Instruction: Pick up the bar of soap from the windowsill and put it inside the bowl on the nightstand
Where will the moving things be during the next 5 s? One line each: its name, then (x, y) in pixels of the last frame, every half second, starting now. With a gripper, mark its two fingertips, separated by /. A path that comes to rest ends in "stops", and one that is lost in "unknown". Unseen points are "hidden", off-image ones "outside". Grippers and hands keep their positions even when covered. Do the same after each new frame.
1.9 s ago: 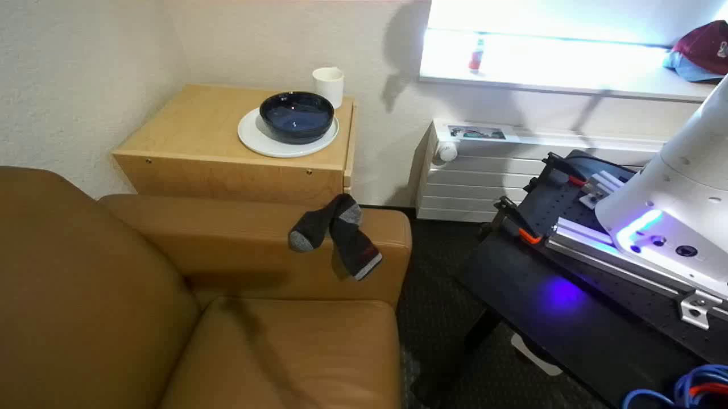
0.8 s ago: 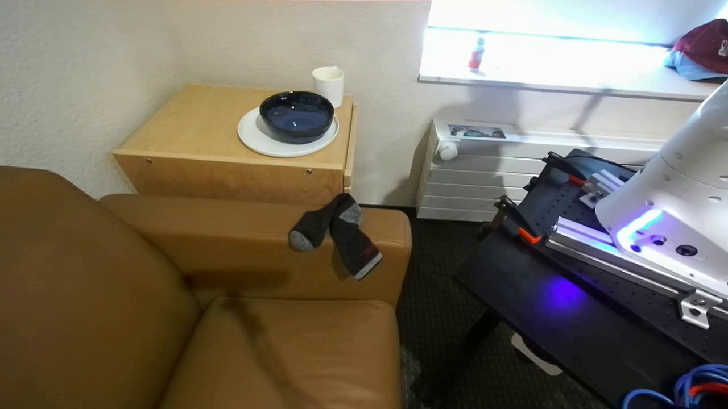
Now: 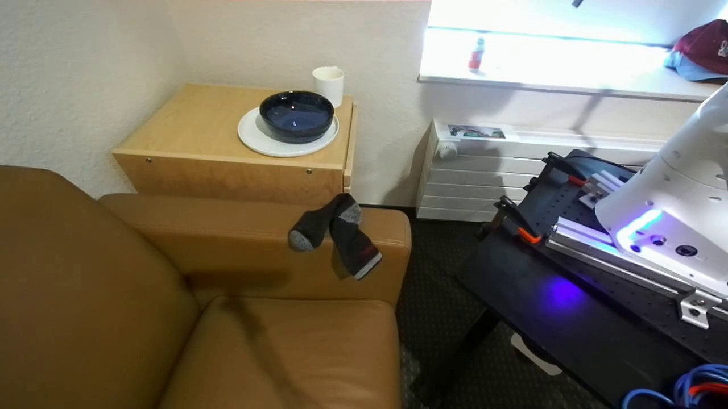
gripper: (573, 6)/outside (563, 19)/(533, 10) (545, 29)/(517, 20) (532, 35)/(511, 23) (528, 41)/(508, 30) (510, 56)/(497, 44) (507, 56)/(498, 43) (504, 67)/(496, 55) (506, 71)/(497, 59) (505, 73)/(498, 62) (504, 71)/(499, 65)

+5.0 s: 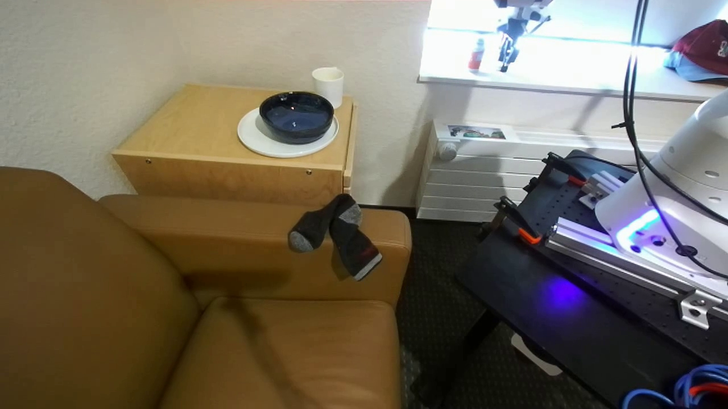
white bar of soap: (502, 66) (521, 41) (526, 20) (494, 25) (460, 25) (433, 23) (379, 33) (346, 57) (323, 86) (317, 96) (300, 105)
gripper: (504, 71)/(499, 65) (525, 47)/(517, 40) (531, 26)/(520, 19) (512, 33)/(500, 26) (463, 31)/(448, 26) (449, 24)/(433, 20) (374, 39)/(357, 36) (363, 47)/(345, 44) (323, 95)/(306, 98) (322, 97)/(306, 98) (306, 108)/(289, 108)

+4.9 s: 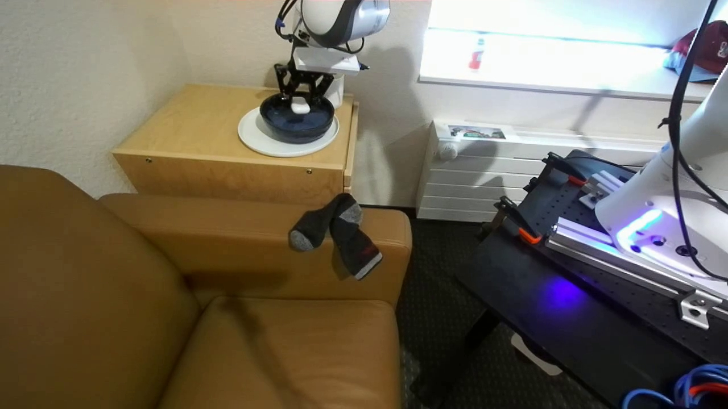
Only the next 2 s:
white bar of soap: (300, 105) (298, 111) (299, 115) (300, 119) (300, 123)
gripper: (307, 107)/(290, 107) (305, 112)/(288, 112) (308, 123)/(292, 122) (313, 123)/(290, 123) (299, 93)/(264, 85)

